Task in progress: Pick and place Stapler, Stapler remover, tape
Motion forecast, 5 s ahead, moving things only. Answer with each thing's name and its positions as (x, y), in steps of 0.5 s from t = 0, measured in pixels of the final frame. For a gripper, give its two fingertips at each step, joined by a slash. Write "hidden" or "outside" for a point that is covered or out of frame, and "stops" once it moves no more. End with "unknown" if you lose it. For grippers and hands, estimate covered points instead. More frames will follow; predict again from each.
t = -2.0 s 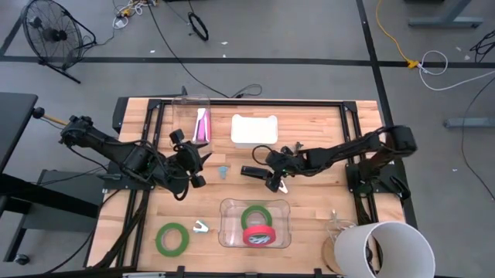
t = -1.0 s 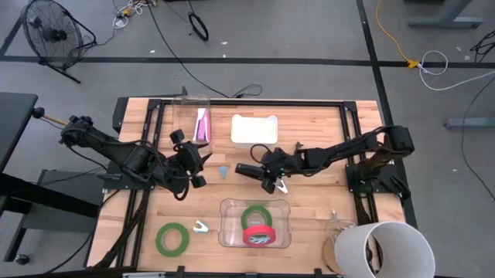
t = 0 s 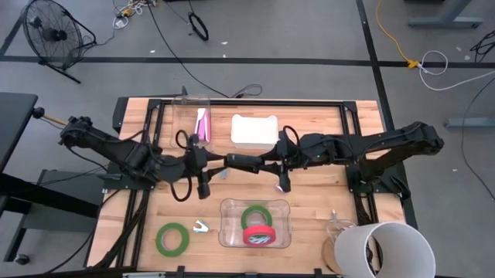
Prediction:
black stapler: (242, 162) (242, 163) (244, 165) (246, 168) (249, 171) (249, 174) (248, 176) (245, 177) (244, 172) (236, 159) (212, 149)
robot's left gripper: (226, 157)/(228, 167) (233, 158)/(234, 168) (232, 157)/(234, 166) (233, 161)/(234, 170) (233, 162)/(233, 171) (233, 169)/(233, 180) (236, 170)/(234, 185) (246, 173)/(244, 186) (247, 171)/(246, 180) (230, 148)/(232, 156) (180, 115)/(187, 119)
robot's right gripper: (256, 166)/(257, 160) (256, 167)/(257, 161) (257, 169)/(257, 163) (259, 175)/(259, 169) (262, 180)/(262, 174) (264, 181)/(264, 175) (262, 180)/(262, 174) (259, 182)/(258, 175) (259, 181)/(259, 175) (260, 177)/(263, 158) (263, 178)/(266, 162)

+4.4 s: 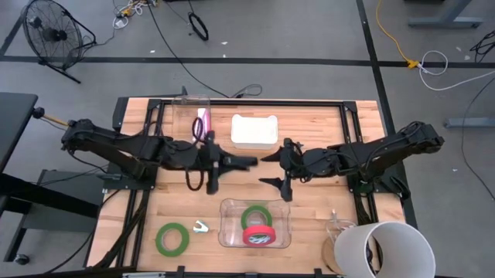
black stapler: (241, 161) (217, 151) (193, 141) (187, 134) stops
robot's left gripper: (237, 156)/(238, 165) (186, 116)/(192, 120) (172, 121)/(179, 122) (178, 117)/(184, 118) (179, 114)/(185, 116) (182, 117)/(193, 119) (190, 116)/(201, 120) (212, 134)/(216, 143) (217, 148)/(218, 159) stops
robot's right gripper: (259, 180)/(261, 162) (263, 178)/(266, 162) (263, 179)/(265, 164) (261, 178)/(263, 164) (261, 180)/(263, 165) (262, 181)/(264, 167) (264, 182)/(266, 167) (291, 155)/(301, 147) (295, 150)/(306, 146) stops

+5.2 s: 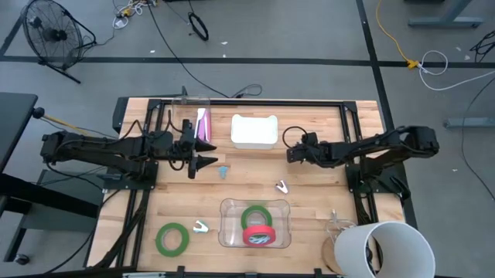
black staple remover: (298, 148) (296, 147) (292, 143) (281, 129) (268, 122) (261, 124) (259, 128) hidden hidden hidden hidden
robot's left gripper: (217, 148)/(218, 159) (217, 151)/(218, 162) (217, 151)/(218, 162) (217, 150)/(218, 161) (217, 148)/(218, 159) (221, 150)/(223, 161) (223, 151)/(225, 162) (214, 149)/(220, 157) (215, 161)/(222, 168) (214, 166)/(222, 173) (219, 168)/(226, 174)
robot's right gripper: (293, 147)/(303, 145) (293, 147)/(295, 146) (289, 144)/(289, 144) (280, 128)/(280, 128) (269, 120)/(269, 120) (260, 125)/(260, 125) (258, 126)/(261, 124) (251, 134)/(254, 130) stops

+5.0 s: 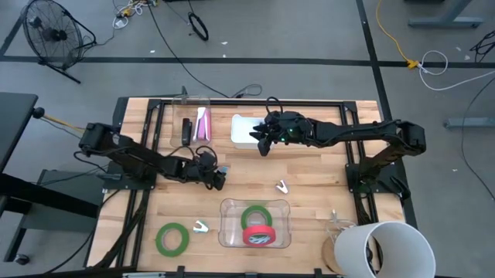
light blue staple remover: (223, 171) (226, 168) (230, 166) (237, 154) (238, 122) (239, 122) hidden hidden hidden (242, 139) (242, 139)
robot's left gripper: (219, 168)/(226, 174) (220, 165)/(226, 170) (225, 168)/(226, 169) (238, 154)/(239, 156) (238, 124)/(240, 125) (239, 120)/(242, 123) (240, 123)/(243, 126) (242, 137)/(244, 140) stops
robot's right gripper: (250, 134)/(253, 129) (250, 134)/(253, 129) (250, 134)/(253, 129) (250, 136)/(253, 131) (249, 140)/(252, 134) (250, 140)/(253, 135) (251, 145)/(254, 139) (282, 172)/(285, 167) (287, 183)/(291, 178) (283, 186)/(287, 181) (282, 187)/(286, 182)

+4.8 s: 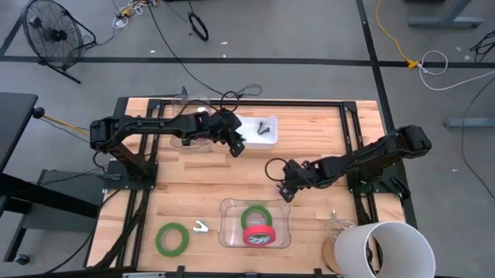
white and purple staple remover: (282, 187) (282, 187) (282, 187) hidden hidden hidden hidden hidden (252, 139) stops
robot's left gripper: (241, 136)/(244, 139) (242, 136)/(244, 139) (242, 136)/(244, 139) (242, 136)/(244, 140) (241, 136)/(244, 139) (242, 136)/(244, 139) (242, 136)/(244, 139) (244, 135)/(246, 138) (244, 135)/(246, 138) (242, 142)/(244, 146) (206, 176)/(207, 179)
robot's right gripper: (283, 185)/(287, 181) (279, 188)/(283, 184) (282, 188)/(285, 183) (283, 190)/(286, 185) (284, 186)/(285, 186) (282, 168)/(282, 168) (267, 128)/(267, 128) (261, 118)/(261, 117) (258, 119)/(262, 115) (256, 132)/(259, 128) (259, 140)/(261, 136)

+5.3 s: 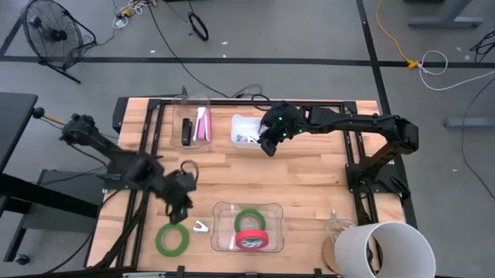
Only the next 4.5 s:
green tape roll: (172, 239) (172, 239) (172, 239) (172, 239) (172, 239) (180, 231) (197, 212) (222, 196) (242, 197) (247, 212)
robot's left gripper: (193, 203)/(193, 207) (171, 231)/(171, 235) (170, 233)/(169, 238) (172, 224)/(171, 236) (174, 219)/(175, 229) (170, 222)/(170, 226) (185, 206)/(186, 211) (220, 175)/(221, 179) (243, 181)/(243, 185) (245, 197)/(245, 201)

